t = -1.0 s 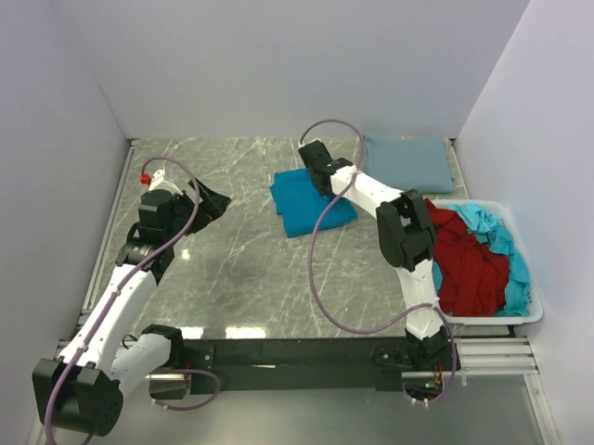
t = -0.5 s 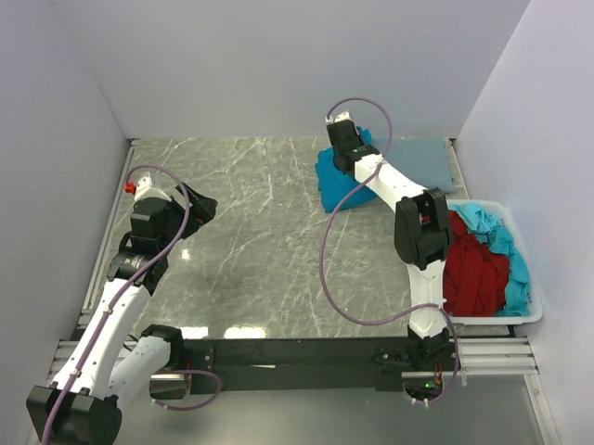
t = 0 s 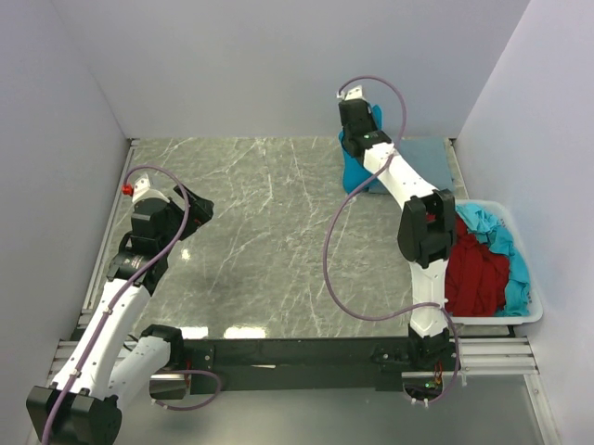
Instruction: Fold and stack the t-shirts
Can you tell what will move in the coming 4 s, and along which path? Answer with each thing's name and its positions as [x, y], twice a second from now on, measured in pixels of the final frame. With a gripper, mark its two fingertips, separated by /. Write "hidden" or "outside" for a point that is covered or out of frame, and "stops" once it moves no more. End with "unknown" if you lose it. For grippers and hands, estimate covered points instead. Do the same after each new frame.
folded bright blue t-shirt: [365, 156] [377, 147] [383, 145] [389, 145] [393, 150] [398, 154] [404, 157] stops
robot's right gripper: [378, 135]/[378, 135] [389, 126]/[389, 126] [391, 124]/[391, 124] [398, 123]/[398, 123] [403, 131]/[403, 131] [408, 139]/[408, 139] [403, 138]/[426, 134] [403, 130]/[431, 132] [366, 185]/[397, 189]

